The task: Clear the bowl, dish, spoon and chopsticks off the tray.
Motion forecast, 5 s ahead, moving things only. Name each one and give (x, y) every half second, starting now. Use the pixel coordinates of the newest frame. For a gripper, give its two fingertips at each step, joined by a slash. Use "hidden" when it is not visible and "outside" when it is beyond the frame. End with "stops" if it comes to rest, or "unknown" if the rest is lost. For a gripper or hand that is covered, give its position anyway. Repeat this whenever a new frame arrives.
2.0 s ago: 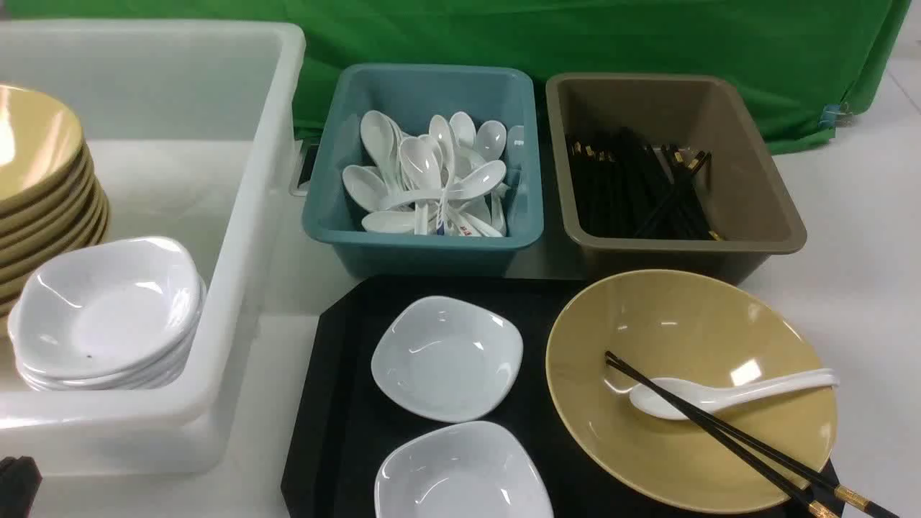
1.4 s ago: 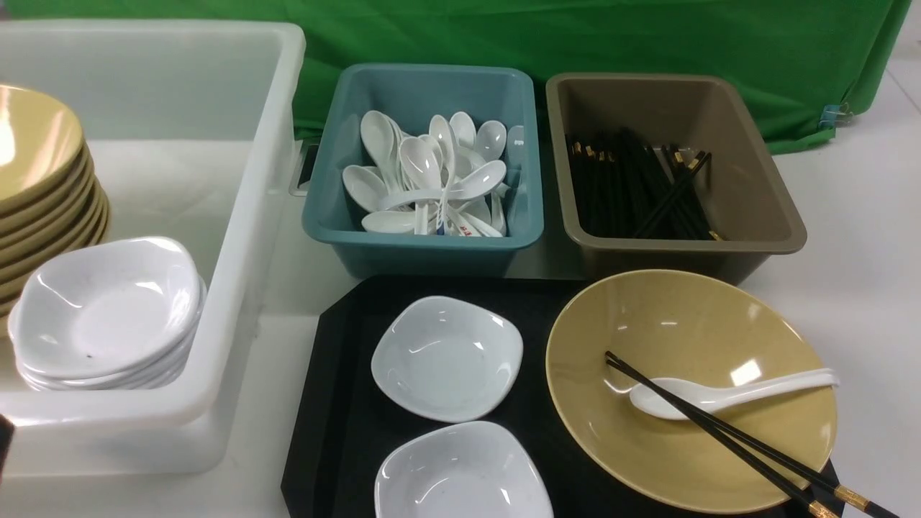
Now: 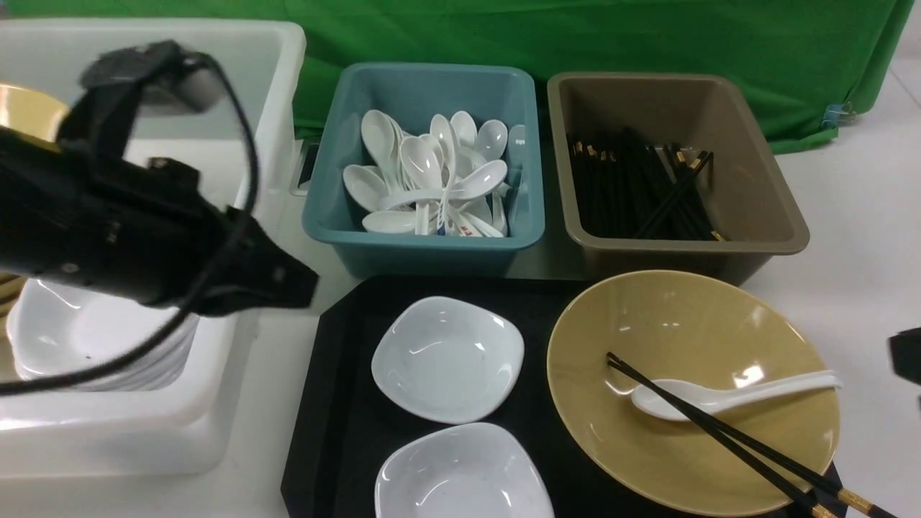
black chopsticks: (745, 443) (745, 443) (745, 443) (741, 439) (732, 312) (714, 144) (674, 174) (648, 194) stops
white soup spoon: (724, 394) (724, 394) (724, 394) (724, 394) (724, 394) (724, 394) (724, 394) (724, 394) (726, 388) (730, 379) (579, 200)
robot's left gripper: (291, 282)/(291, 282) (477, 369)/(478, 370) (518, 331)/(518, 331) (523, 318)/(523, 319) (536, 258)/(536, 259) (534, 35)/(535, 35) (546, 119)/(547, 120) (525, 285)/(525, 285) (504, 341)/(504, 341) (496, 331)/(497, 332) (337, 105)/(338, 105)
robot's right gripper: (917, 355)/(917, 355) (769, 392)/(781, 383) (702, 437)/(748, 401) (729, 465)/(736, 460) (697, 354)/(705, 350) (659, 88)/(667, 88) (632, 135)/(672, 131) (765, 152)/(770, 149) (736, 402)/(749, 346) (737, 406)/(739, 391) (579, 125)/(589, 113)

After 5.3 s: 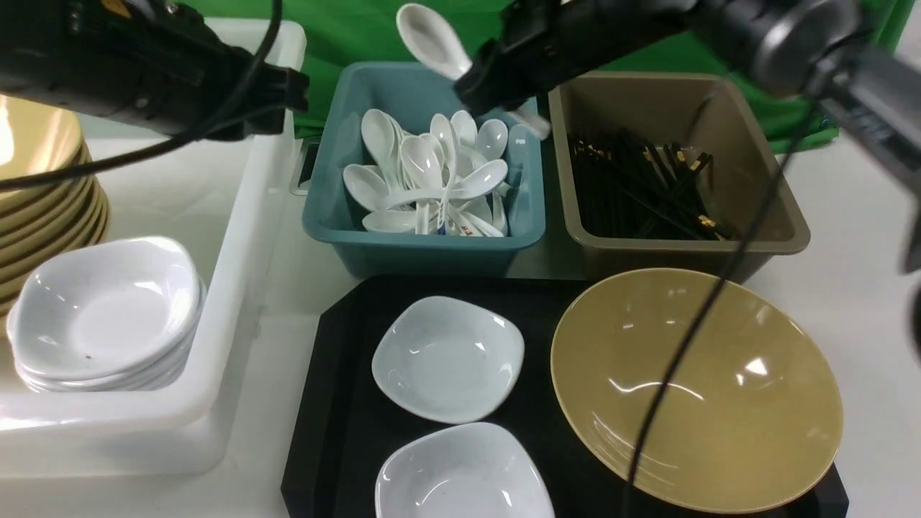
white soup spoon: (465, 68) (444, 160) (443, 178) stops
large tan bowl: (695, 388) (695, 388) (695, 388) (525, 273) (313, 130) (129, 26) (56, 84) (3, 127) stops
robot's left gripper: (276, 111)/(276, 111) (369, 178)/(370, 178) (529, 312)/(571, 324) (577, 368)/(609, 375) (480, 124)/(483, 124) outside outside outside (219, 68)/(219, 68) (395, 413)/(442, 443) (402, 449)/(450, 481)
robot's right gripper: (463, 92)/(474, 84) (519, 103)/(547, 90) (871, 172)/(873, 171) (895, 378)/(896, 377) (858, 202)/(859, 200) outside (108, 47)/(109, 45) outside (649, 206)/(651, 205) (808, 182)/(810, 180) (845, 402)/(846, 400)

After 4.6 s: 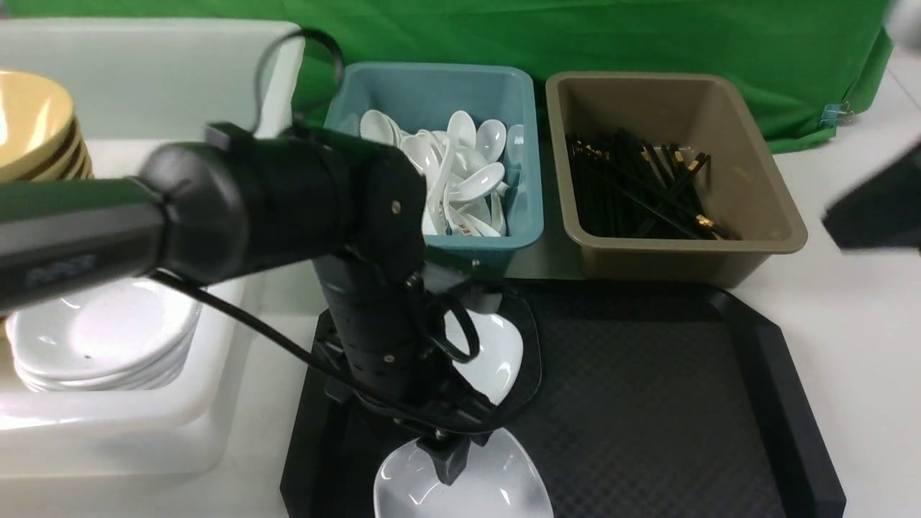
small white dish: (463, 488) (479, 492) (431, 415) (211, 193) (92, 288) (103, 299) stops
small white dish: (448, 358) (448, 358) (448, 358) (448, 358) (448, 358) (448, 358) (448, 358) (448, 358) (473, 371) (377, 222) (137, 242)
robot's left gripper: (394, 421)/(450, 456) (406, 458)/(439, 480) (432, 396)/(435, 397) (50, 191)/(53, 190) outside/(7, 292) outside/(16, 149) (371, 314)/(386, 319) (382, 302)/(436, 326) (418, 344)/(433, 349) (365, 198)/(368, 199) outside
robot's right gripper: (836, 219)/(838, 218) (845, 403)/(846, 400) (846, 372)/(847, 369) (516, 142)/(517, 139) (285, 192)/(285, 189) (491, 135)/(492, 132) (711, 201)/(712, 199) (722, 183)/(723, 181) (734, 245)/(735, 243) (720, 139)/(721, 136) (319, 115)/(319, 112)

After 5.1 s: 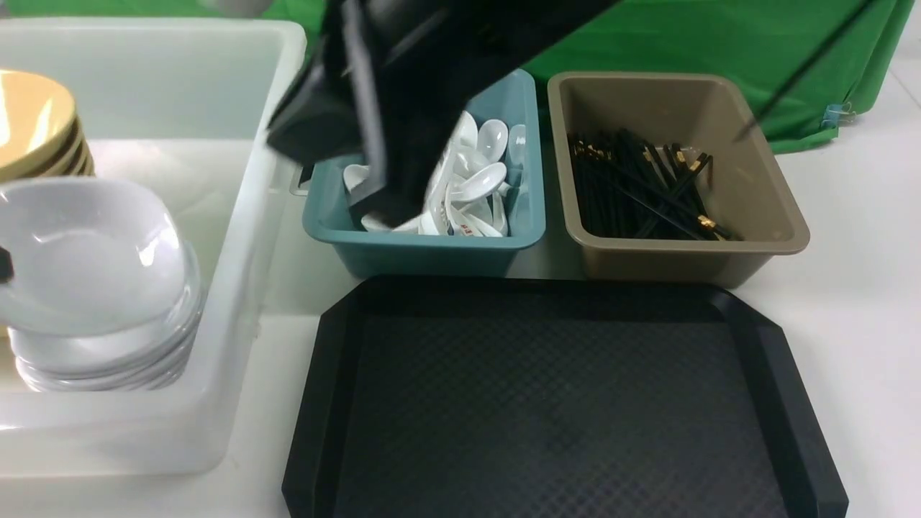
small white dish: (83, 256) (89, 295) (104, 294) stops
robot's left gripper: outside outside outside outside outside outside (4, 464)/(6, 464) stops
robot's right gripper: (285, 143)/(286, 140) (350, 87)/(351, 84) outside outside outside outside outside outside outside outside outside

